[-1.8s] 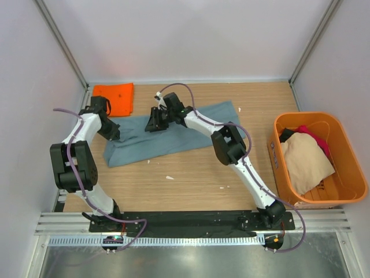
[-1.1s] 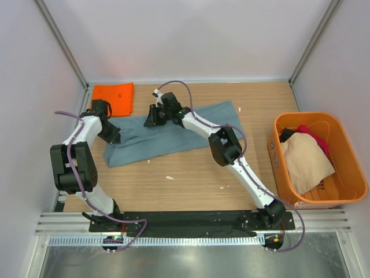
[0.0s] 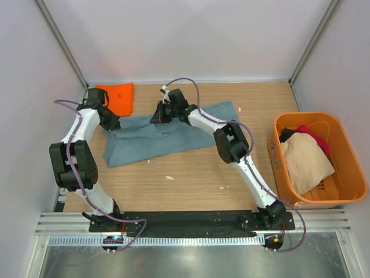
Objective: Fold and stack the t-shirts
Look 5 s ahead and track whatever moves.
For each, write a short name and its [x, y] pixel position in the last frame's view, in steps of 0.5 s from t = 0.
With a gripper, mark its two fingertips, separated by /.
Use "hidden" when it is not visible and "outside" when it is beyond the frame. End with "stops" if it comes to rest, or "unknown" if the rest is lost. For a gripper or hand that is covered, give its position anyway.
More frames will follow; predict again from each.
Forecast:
robot's left gripper: [119, 127]/[119, 127] [122, 119]/[122, 119] [120, 114]/[120, 114] [112, 110]/[112, 110] [121, 117]/[123, 115] [128, 126]/[130, 123] [128, 128]/[130, 122] [129, 129]/[131, 124] [130, 126]/[130, 126] [125, 114]/[125, 114] [125, 115]/[125, 115]
robot's right gripper: [151, 123]/[151, 123] [154, 114]/[154, 114] [154, 110]/[154, 110] [154, 112]/[154, 112] [153, 113]/[156, 114] [163, 114]/[169, 116] [164, 113]/[169, 116] [163, 116]/[168, 118] [159, 116]/[165, 118] [154, 110]/[159, 113] [152, 117]/[158, 119]

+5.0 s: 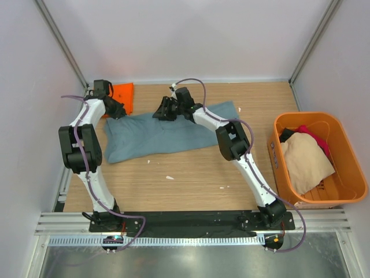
robot's left gripper: [125, 114]/[125, 114] [125, 115]/[125, 115] [120, 109]/[120, 109] [120, 110]/[120, 110] [118, 114]/[118, 114] [118, 127]/[118, 127] [118, 141]/[118, 140] [116, 138]/[119, 135] [125, 144]/[128, 141] [120, 148]/[124, 144] [116, 157]/[119, 155]
robot's right gripper: [153, 118]/[158, 119] [152, 116]/[154, 117] [151, 113]/[152, 113] [152, 112]/[152, 112] [152, 113]/[153, 113] [153, 119]/[154, 119] [155, 131]/[156, 132] [158, 124]/[162, 125] [153, 134]/[156, 135] [157, 135]/[161, 135] [145, 143]/[147, 144]

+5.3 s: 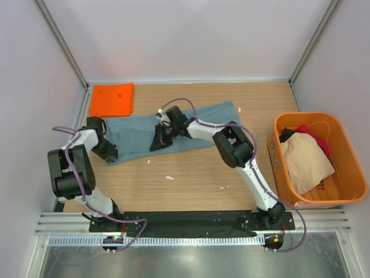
grey-blue t-shirt: [174, 133] [175, 133] [175, 133] [175, 133] [176, 133] [176, 133] [181, 138] [190, 149] [195, 157] [204, 151] [196, 147]
robot's left gripper: [113, 161]/[116, 158] [111, 155]/[113, 152] [130, 141]/[133, 138] [129, 149]/[132, 145] [123, 137]/[129, 131] [129, 148]/[136, 142] [130, 145]/[138, 139] [136, 142]/[145, 137] [145, 141]/[153, 136] [163, 118]/[171, 116] [172, 97]/[179, 93]
robot's right gripper: [151, 150]/[152, 150] [156, 148]/[158, 149] [173, 120]/[177, 121] [192, 126]/[197, 128] [192, 114]/[208, 111] [192, 130]/[201, 118] [195, 137]/[203, 124] [208, 157]/[221, 146] [207, 164]/[223, 157] [209, 167]/[227, 163] [186, 161]/[204, 157]

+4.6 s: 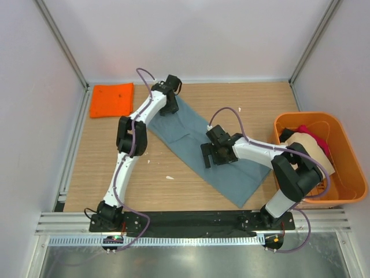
grey-blue t-shirt: [207, 149] [192, 147] [176, 145] stops
robot's left gripper: [165, 115]/[173, 113] [172, 95]/[178, 91] [173, 96]/[179, 93] [152, 74]/[160, 69] [153, 154]/[159, 151] [177, 168]/[180, 168] [182, 181]/[184, 181] [180, 188]/[182, 188] [180, 176]/[188, 176] [142, 193]/[151, 191] [138, 199]/[146, 195]
robot's right gripper: [208, 167]/[226, 163] [179, 161]/[197, 158] [157, 165]/[174, 167] [168, 159]/[187, 155] [207, 162]/[223, 163] [203, 132]/[203, 132] [195, 131]/[195, 131] [199, 124]/[199, 124] [203, 130]/[211, 131] [200, 177]/[211, 179] [203, 195]/[210, 199]

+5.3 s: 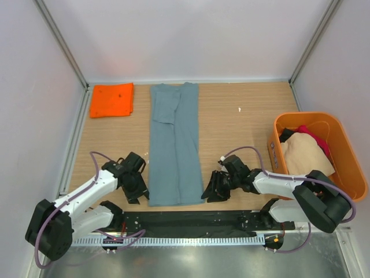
grey-blue t-shirt: [175, 145] [175, 145] [176, 147] [176, 149] [177, 141] [177, 130] [177, 127] stops
robot's left gripper: [140, 202]/[148, 198] [146, 202]/[152, 198] [149, 200]/[150, 200] [148, 198]/[148, 198] [149, 179]/[149, 179] [149, 138]/[149, 138] [153, 129]/[153, 129] [154, 127]/[154, 127] [149, 119]/[152, 117] [162, 127]/[163, 126] [153, 146]/[155, 145]
robot's right gripper: [202, 197]/[207, 201] [200, 198]/[204, 200] [202, 200]/[203, 201] [201, 209]/[201, 209] [200, 184]/[200, 184] [200, 144]/[200, 144] [200, 134]/[200, 134] [199, 128]/[199, 128] [200, 116]/[205, 121] [196, 135]/[202, 138] [205, 159]/[208, 160]

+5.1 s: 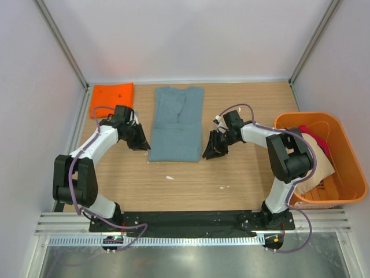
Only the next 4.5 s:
robot's left gripper: [148, 149]/[150, 148] [147, 152]/[149, 150] [148, 154]/[151, 153] [150, 157]/[153, 155] [153, 158]/[153, 158] [152, 158]/[152, 158] [151, 159]/[151, 159] [146, 155]/[149, 152] [153, 143]/[154, 142] [147, 148]/[151, 145]
robot's right gripper: [203, 156]/[207, 158] [201, 157]/[204, 158] [198, 157]/[201, 159] [198, 156]/[198, 157] [198, 157]/[198, 157] [206, 157]/[206, 157] [206, 160]/[208, 161] [201, 149]/[206, 151] [191, 132]/[191, 133] [195, 123]/[201, 128]

